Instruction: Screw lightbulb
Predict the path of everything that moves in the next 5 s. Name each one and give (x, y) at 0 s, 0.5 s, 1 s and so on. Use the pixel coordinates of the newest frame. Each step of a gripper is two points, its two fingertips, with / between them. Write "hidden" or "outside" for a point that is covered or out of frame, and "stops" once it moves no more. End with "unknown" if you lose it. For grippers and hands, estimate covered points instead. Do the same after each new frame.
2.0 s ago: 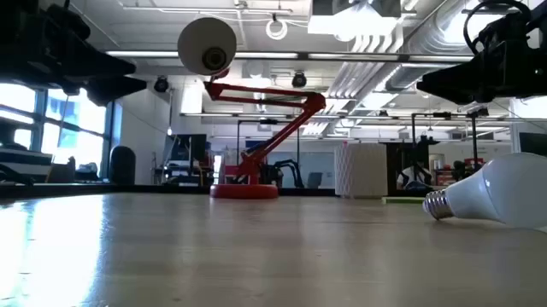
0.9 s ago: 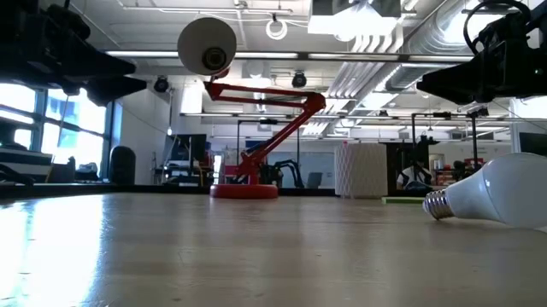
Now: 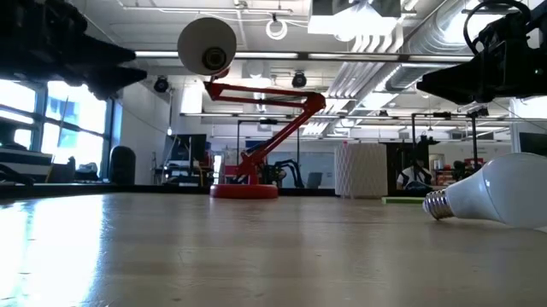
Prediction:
red desk lamp: (250, 113) (250, 113) (250, 113) (250, 113) (251, 113) (251, 113) (256, 114) (257, 113) (257, 107) (261, 103) (260, 91)
robot's left gripper: (147, 72)/(136, 56) (149, 87)/(153, 70) (177, 90)/(183, 86) (211, 127)/(213, 122) (228, 143)/(236, 139) (251, 152)/(260, 147) (257, 133)/(261, 131) (247, 105)/(254, 99) (251, 94)/(254, 91) (256, 91)/(256, 91) (257, 61)/(257, 61)

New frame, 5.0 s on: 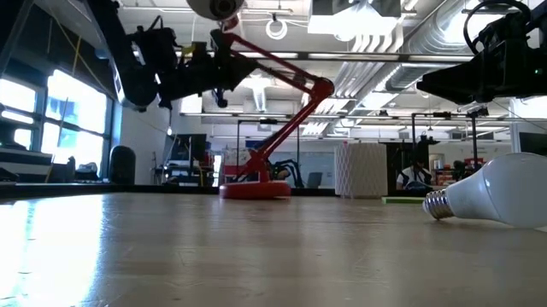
red desk lamp: (260, 91) (259, 87) (260, 86) (262, 84) (262, 84) (262, 84) (262, 84) (268, 84) (269, 91) (271, 95) (265, 94)
robot's left gripper: (257, 61)/(257, 61) (258, 65)/(259, 62) (253, 75)/(256, 64) (259, 70)/(262, 62) (260, 65)/(263, 58) (263, 51)/(267, 42) (270, 45)/(273, 39) (273, 60)/(273, 59) (274, 75)/(274, 75) (274, 81)/(275, 81) (268, 83)/(268, 82)

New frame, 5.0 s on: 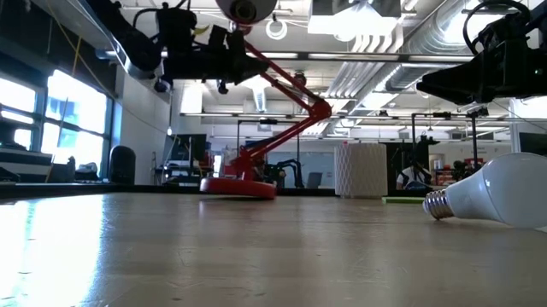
red desk lamp: (265, 94) (270, 96) (279, 104) (274, 105) (278, 103) (278, 103) (278, 103) (277, 100) (277, 93) (259, 79) (261, 69)
robot's left gripper: (268, 83)/(268, 82) (267, 91)/(268, 90) (262, 110)/(267, 106) (246, 113)/(250, 111) (234, 95)/(240, 95) (254, 102)/(261, 101) (253, 89)/(260, 87) (258, 85)/(259, 85) (258, 66)/(259, 66) (239, 39)/(239, 39) (244, 18)/(245, 18)

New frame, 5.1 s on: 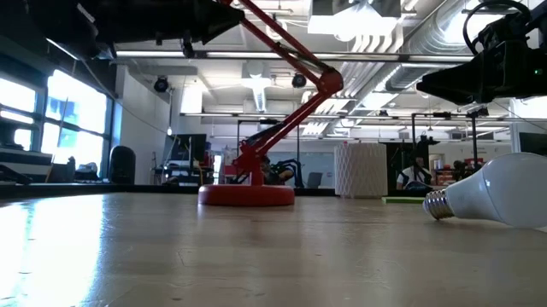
red desk lamp: (262, 67) (261, 68) (260, 69) (260, 69) (260, 69) (261, 72) (260, 76) (258, 80) stops
robot's left gripper: (244, 20)/(245, 20) (247, 48)/(249, 47) (249, 61)/(255, 57) (251, 37)/(259, 31) (252, 26)/(258, 22) (257, 41)/(258, 40) (259, 64)/(260, 64) (235, 105)/(238, 105) (214, 105)/(220, 101) (215, 92)/(218, 89) (222, 78)/(225, 74)

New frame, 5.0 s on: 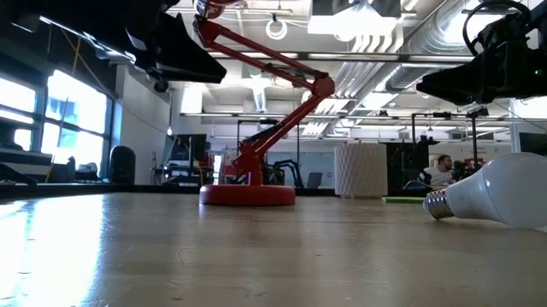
robot's left gripper: (222, 78)/(225, 74) (225, 83)/(228, 80) (226, 77)/(231, 71) (223, 76)/(228, 69) (223, 75)/(228, 69) (224, 74)/(229, 69) (219, 74)/(224, 66) (254, 112)/(262, 105) (304, 123)/(314, 120) (317, 133)/(325, 126) (327, 116)/(336, 108)
robot's right gripper: (422, 82)/(415, 88) (421, 81)/(415, 84) outside outside outside outside outside outside outside/(519, 126) outside outside/(529, 147)

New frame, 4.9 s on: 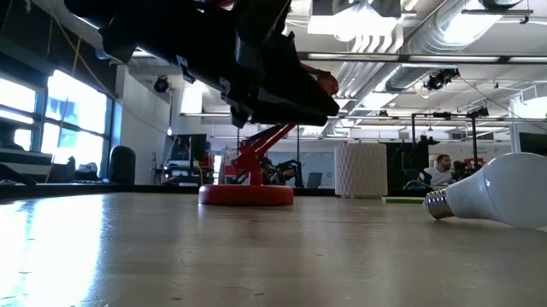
white light bulb: (497, 193) (497, 193) (497, 193) (489, 193) (475, 192) (472, 191) (467, 191) (460, 178) (456, 130) hidden (369, 44)
robot's left gripper: (325, 120)/(333, 113) (331, 105)/(341, 96) (342, 126)/(353, 118) (383, 150)/(395, 142) (393, 169)/(405, 162) (378, 188)/(390, 183) (375, 187)/(386, 184) (367, 187)/(377, 187) (306, 205)/(318, 207) (249, 196)/(262, 193) (229, 196)/(232, 194)
robot's right gripper: outside/(545, 127) outside/(522, 145) (544, 122)/(515, 129) (530, 177)/(510, 171) (521, 216)/(503, 215) (509, 214)/(492, 213) (472, 192)/(464, 190) (454, 188)/(447, 189) (455, 71)/(440, 93) outside (365, 76)/(357, 76)

